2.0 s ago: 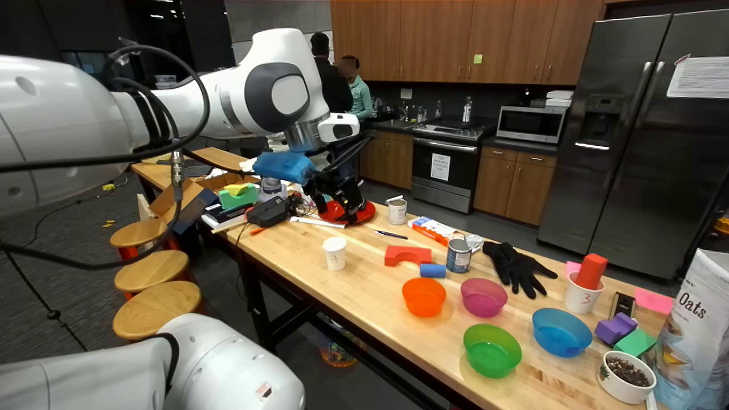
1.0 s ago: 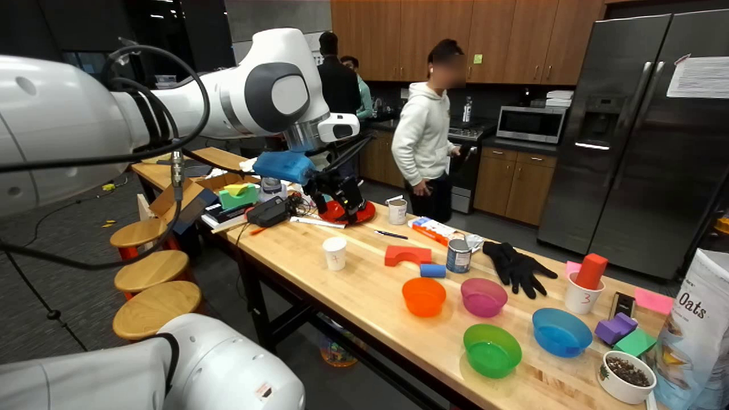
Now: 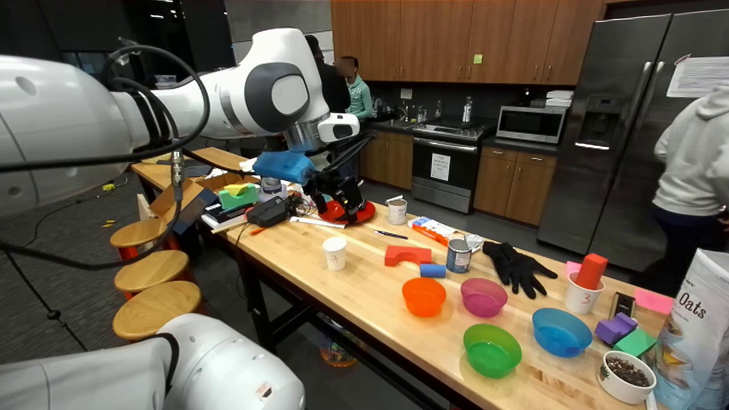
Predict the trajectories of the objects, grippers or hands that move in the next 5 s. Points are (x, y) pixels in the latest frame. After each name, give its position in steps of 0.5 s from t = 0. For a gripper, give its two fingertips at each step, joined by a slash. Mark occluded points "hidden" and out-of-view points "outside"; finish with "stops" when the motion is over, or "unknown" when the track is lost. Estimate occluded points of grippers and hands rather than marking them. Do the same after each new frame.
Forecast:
gripper: (355, 223)/(328, 214) (355, 223)/(328, 214) (355, 223)/(328, 214) (355, 224)/(328, 215) (364, 274)/(340, 254) (382, 283)/(361, 255) (390, 281)/(369, 252) (442, 284)/(416, 249) (429, 284)/(404, 254) (433, 298)/(409, 268) (443, 279)/(416, 256)

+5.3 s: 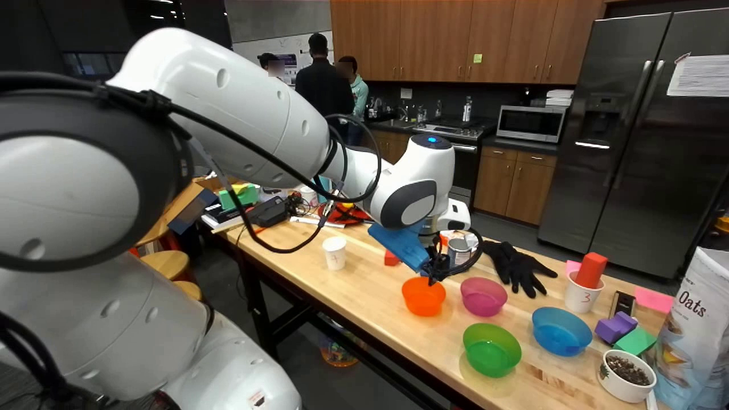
gripper: (432, 284)/(406, 263) (415, 304)/(392, 282) (419, 304)/(395, 282) (434, 283)/(403, 270) (420, 278)/(389, 268) (414, 299)/(384, 284) (418, 302)/(388, 285) (445, 281)/(415, 267) (446, 278)/(417, 263) (439, 290)/(413, 272) (432, 295)/(408, 276)

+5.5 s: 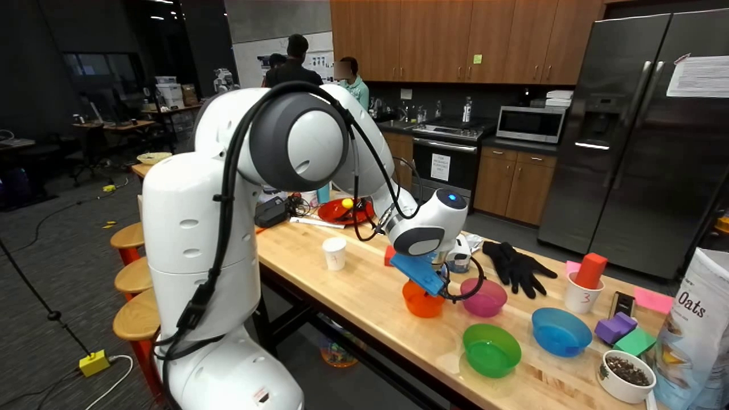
orange bowl: (424, 298) (437, 294) (444, 290) (455, 286) (481, 279) (500, 287) (500, 281) (498, 286) (506, 295) (522, 294) (504, 276)
pink bowl: (483, 297) (483, 297) (490, 297) (497, 299) stops
gripper: (427, 294)/(412, 282) (423, 288)/(418, 284) (428, 280)/(425, 278) (439, 273)/(437, 272) (461, 269)/(460, 269) (479, 277)/(478, 277) (479, 271)/(477, 270) (474, 281)/(473, 280) (484, 288)/(482, 287) (501, 287)/(499, 286) (478, 266)/(477, 266)

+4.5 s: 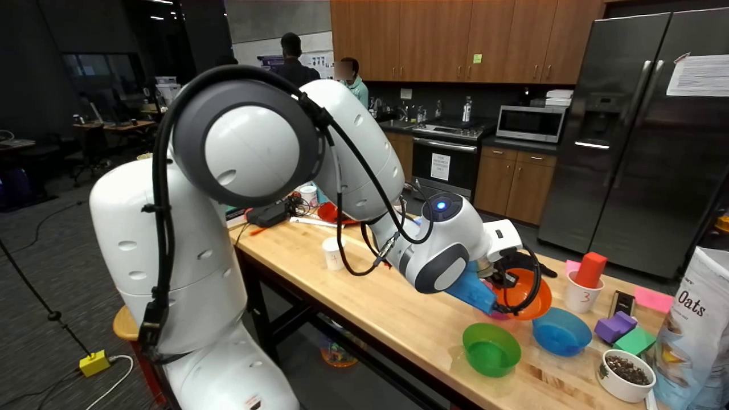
orange bowl: (523, 294) (503, 275) (518, 292) (521, 285) (505, 278) (501, 294) (500, 299) (500, 303) stops
gripper: (500, 286)/(499, 285) (479, 267)/(477, 267) (498, 287)/(496, 287) (500, 278)/(499, 277) (481, 269)/(479, 268) (486, 284)/(479, 281) (496, 293)/(474, 282) (500, 296)/(468, 281) (529, 293)/(493, 280) (554, 299)/(516, 285) (536, 308)/(508, 294)

